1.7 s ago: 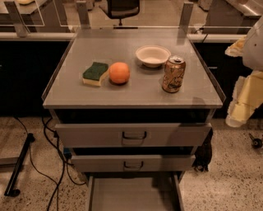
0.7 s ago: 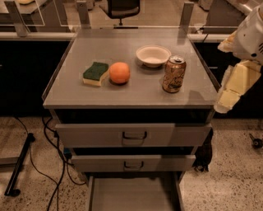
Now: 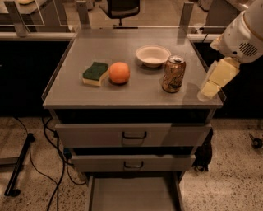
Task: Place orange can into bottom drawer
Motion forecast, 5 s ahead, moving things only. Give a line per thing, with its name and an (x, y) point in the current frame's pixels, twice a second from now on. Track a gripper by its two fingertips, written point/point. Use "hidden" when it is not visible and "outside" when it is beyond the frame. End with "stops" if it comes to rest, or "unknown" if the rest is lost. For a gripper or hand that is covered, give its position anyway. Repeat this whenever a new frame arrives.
robot gripper: (202, 98)/(211, 46) (196, 96)/(208, 49) (189, 95)/(204, 53) (180, 93)/(194, 54) (171, 91)/(185, 55) (169, 90)/(184, 54) (170, 89)/(184, 53) (171, 87)/(185, 53) (171, 87)/(185, 53) (169, 87)/(181, 55) (167, 82)/(173, 64)

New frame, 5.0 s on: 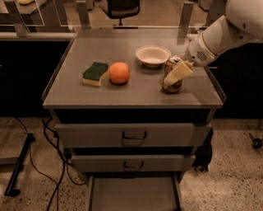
orange soda can: (174, 74) (174, 74) (177, 75) (188, 78) (192, 84) (192, 91) (192, 98) (195, 122) (194, 139) (193, 151) (191, 172)
robot gripper: (167, 82)/(173, 64) (168, 81)/(173, 66) (171, 82)/(176, 68) (183, 87)/(187, 68) (187, 93)/(191, 72) (187, 101)/(191, 78) (187, 109)/(191, 83) (188, 134)/(192, 108) (187, 151)/(190, 125) (187, 163)/(188, 139) (186, 185)/(187, 161)

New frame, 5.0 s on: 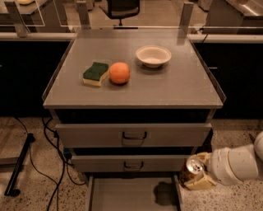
orange soda can: (191, 172) (187, 190) (183, 196) (179, 195) (175, 195) (165, 199) (164, 199) (157, 195) (150, 190) (146, 189) (145, 189)
robot gripper: (186, 185)/(187, 161) (182, 201)/(183, 179) (178, 206)/(180, 185) (174, 205)/(176, 184) (171, 205)/(172, 184) (161, 208)/(162, 188) (159, 209)/(161, 189) (154, 205)/(155, 185) (147, 200)/(148, 181) (143, 198)/(144, 180) (144, 198)/(144, 181)

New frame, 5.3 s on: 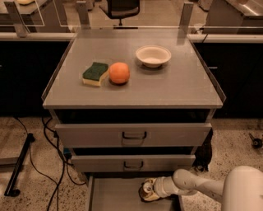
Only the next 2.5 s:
orange soda can: (146, 190) (149, 194) (150, 195) stops
robot gripper: (145, 199)/(145, 182) (148, 202)/(148, 185) (148, 204)/(150, 187) (148, 204)/(150, 187) (148, 204)/(149, 187) (151, 209)/(151, 180)

